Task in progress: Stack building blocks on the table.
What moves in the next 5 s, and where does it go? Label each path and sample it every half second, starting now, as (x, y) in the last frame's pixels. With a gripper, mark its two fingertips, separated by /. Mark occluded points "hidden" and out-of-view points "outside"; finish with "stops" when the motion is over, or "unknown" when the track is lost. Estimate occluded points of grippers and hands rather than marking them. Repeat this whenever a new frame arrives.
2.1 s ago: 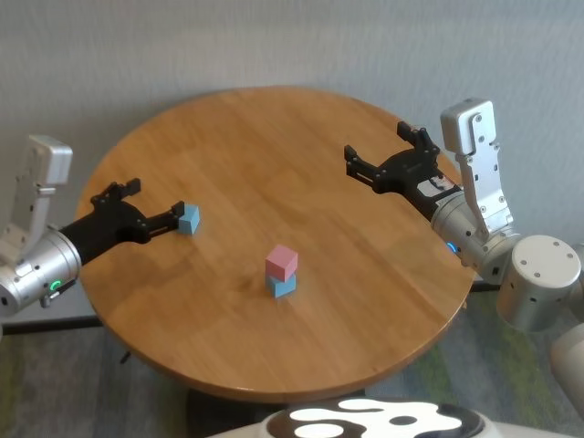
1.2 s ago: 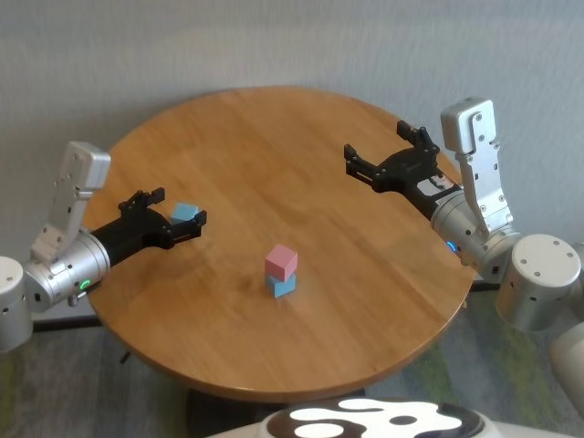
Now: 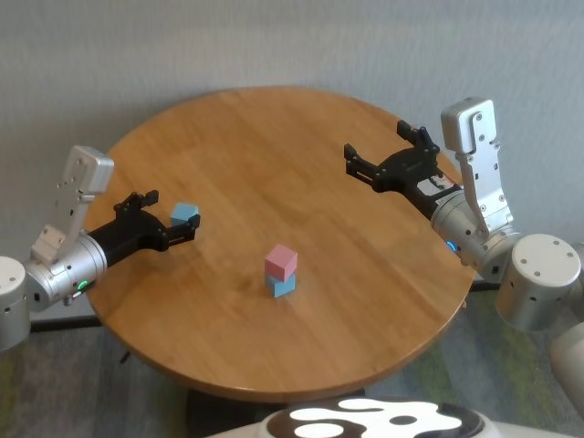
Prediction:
light blue cube block: (185, 218) (185, 218) (185, 218) (185, 218) (185, 218) (185, 218) (185, 218) (185, 218) (184, 219) (180, 223) (177, 227)
left gripper: (156, 196)/(198, 221) (162, 194)/(203, 219) (162, 200)/(203, 224) (167, 203)/(206, 227) (171, 204)/(209, 230) (171, 205)/(209, 231) (171, 205)/(209, 231) (172, 206)/(207, 229) (177, 207)/(202, 225) stops

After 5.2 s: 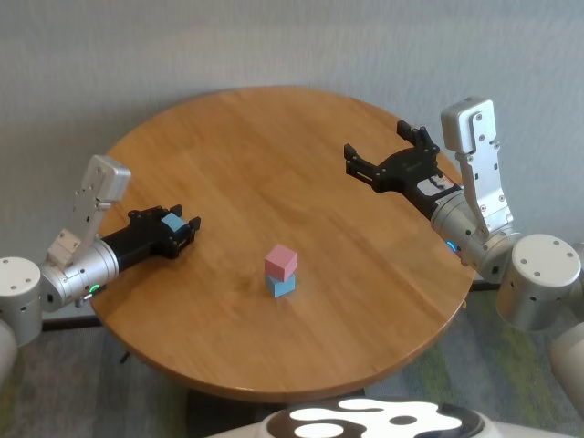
light blue cube block: (175, 228) (178, 220) (186, 207) (210, 197) (241, 208) (269, 231) (282, 242) stops
left gripper: (180, 210)/(198, 223) (184, 200)/(202, 215) (195, 186)/(212, 204) (223, 175)/(239, 196) (259, 187)/(272, 209) (288, 212)/(300, 234) (302, 224)/(313, 246) stops

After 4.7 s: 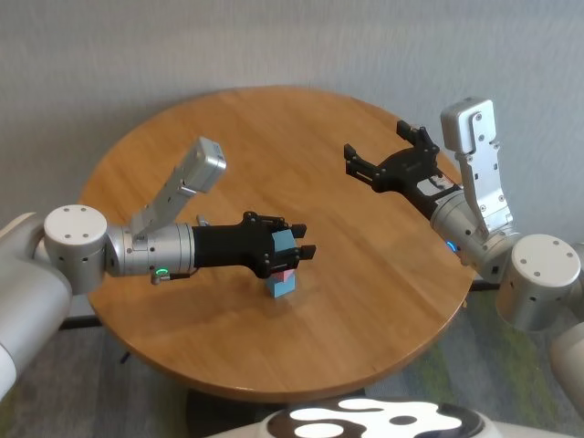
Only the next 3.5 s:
left gripper: (304, 231)/(314, 252) (305, 224)/(315, 247) (304, 223)/(316, 251) (305, 210)/(322, 252) (297, 173)/(322, 217) (255, 124)/(291, 163) (233, 123)/(272, 159) (235, 146)/(274, 181)
right gripper: (349, 150)/(401, 127) (349, 150)/(401, 127) (349, 150)/(401, 127) (349, 150)/(401, 127) (349, 150)/(401, 127) (355, 135)/(411, 112) (354, 131)/(411, 105) (346, 139)/(402, 110)

